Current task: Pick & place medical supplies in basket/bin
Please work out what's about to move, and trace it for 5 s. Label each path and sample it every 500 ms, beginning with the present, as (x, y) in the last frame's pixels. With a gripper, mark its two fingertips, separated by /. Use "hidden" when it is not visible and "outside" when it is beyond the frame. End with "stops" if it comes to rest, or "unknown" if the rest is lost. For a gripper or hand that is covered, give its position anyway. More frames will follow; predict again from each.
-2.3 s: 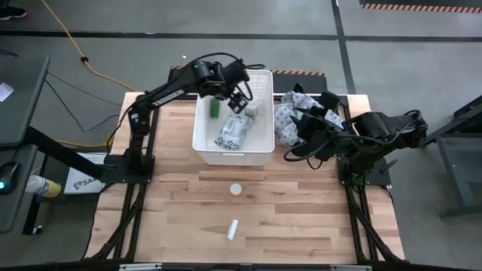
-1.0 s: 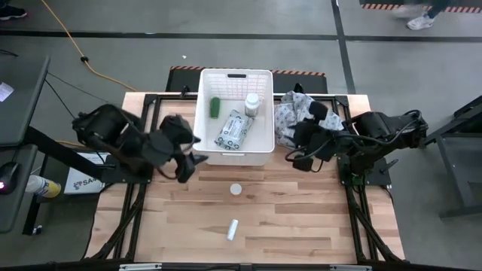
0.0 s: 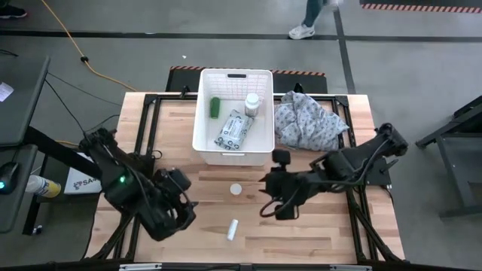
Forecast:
robot's left gripper: (187, 188)/(198, 204) (176, 200)/(188, 214) (173, 200)/(186, 213) (171, 197)/(184, 209) (165, 197)/(179, 208) stops
robot's right gripper: (260, 189)/(259, 181) (247, 198)/(247, 190) (245, 196)/(245, 189) (240, 203)/(240, 189) (238, 208)/(238, 191) (239, 211)/(240, 190) (239, 213)/(237, 192) (235, 207)/(235, 188) (233, 201)/(234, 183) (232, 200)/(233, 183) (232, 195)/(233, 178)

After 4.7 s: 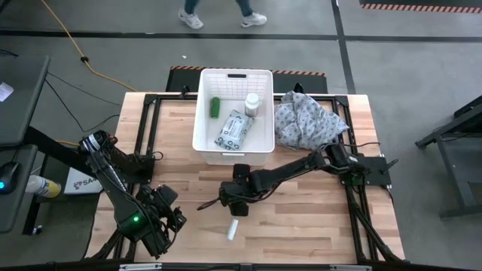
robot's left gripper: (166, 197)/(179, 208) (166, 197)/(179, 208) (166, 197)/(179, 208) (166, 197)/(179, 208) (166, 197)/(179, 208) (166, 197)/(179, 208) (166, 197)/(179, 208) (162, 194)/(176, 205) (162, 186)/(174, 197) stops

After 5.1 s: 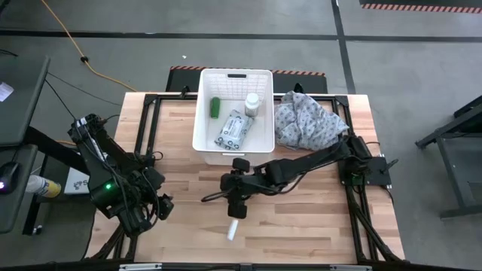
orange pill bottle with white cap: hidden hidden (230, 118) (236, 90) (228, 96) (229, 97) (232, 99) (233, 102) hidden hidden hidden
robot's left gripper: (160, 188)/(172, 199) (163, 186)/(175, 197) (170, 189)/(183, 200) (172, 192)/(186, 201) (175, 190)/(188, 198) (177, 186)/(192, 192) (180, 179)/(195, 185) stops
robot's right gripper: (223, 196)/(224, 185) (221, 174)/(223, 162) (227, 124)/(233, 113) (232, 94)/(237, 86) (226, 98)/(230, 90) (228, 97)/(232, 89) (229, 102)/(232, 95) (229, 107)/(233, 100) (232, 113)/(234, 106) (232, 122)/(235, 113) (233, 122)/(236, 113)

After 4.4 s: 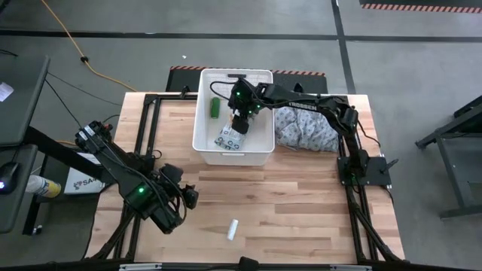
robot's left gripper: (180, 179)/(195, 187) (181, 180)/(196, 188) (181, 180)/(196, 188) (181, 180)/(196, 188) (187, 195)/(200, 206) (198, 226)/(205, 242) (203, 232)/(211, 247) (212, 223)/(223, 236) (225, 223)/(237, 233) (225, 222)/(238, 230) (226, 228)/(239, 235)
robot's right gripper: (232, 121)/(235, 113) (233, 122)/(236, 113) (236, 123)/(239, 114) (237, 125)/(240, 112) (227, 127)/(228, 111) (229, 129)/(231, 110) (242, 150)/(244, 131) (245, 156)/(247, 137) (250, 158)/(251, 139) (256, 159)/(256, 139) (255, 159)/(255, 140)

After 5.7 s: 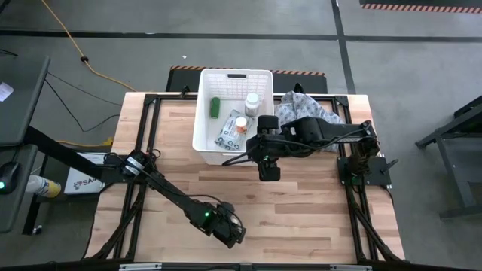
white gauze roll: hidden hidden hidden hidden hidden hidden hidden hidden (223, 191) (220, 159) (221, 124)
robot's left gripper: (227, 228)/(236, 231) (233, 225)/(238, 227) (230, 223)/(235, 226) (229, 223)/(235, 227) (229, 224)/(234, 227) (227, 223)/(232, 227) (223, 215)/(229, 218) (214, 205)/(221, 208) (220, 191)/(226, 195) (218, 160)/(224, 165) (217, 117)/(223, 121)
robot's right gripper: (255, 159)/(254, 140) (255, 159)/(254, 140) (257, 159)/(257, 140) (258, 159)/(257, 140) (258, 159)/(257, 140) (258, 159)/(257, 140) (258, 159)/(258, 140) (259, 159)/(259, 140) (261, 159)/(262, 140) (261, 160)/(265, 142) (260, 155)/(266, 138)

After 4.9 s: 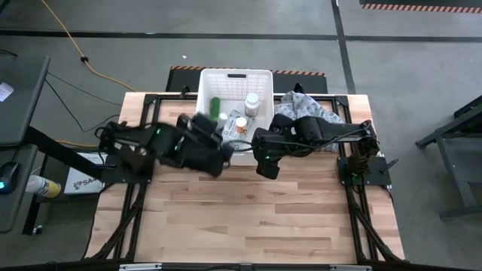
robot's left gripper: (217, 125)/(224, 130) (209, 93)/(217, 96) (200, 77)/(208, 79) (216, 72)/(223, 75) (223, 88)/(229, 90) (229, 100)/(235, 102) (231, 105)/(236, 106) (235, 106)/(240, 108) (236, 110)/(241, 112) (235, 110)/(241, 112) (232, 108)/(244, 112)
robot's right gripper: (260, 156)/(266, 139) (261, 129)/(269, 112) (280, 96)/(292, 80) (295, 81)/(309, 66) stops

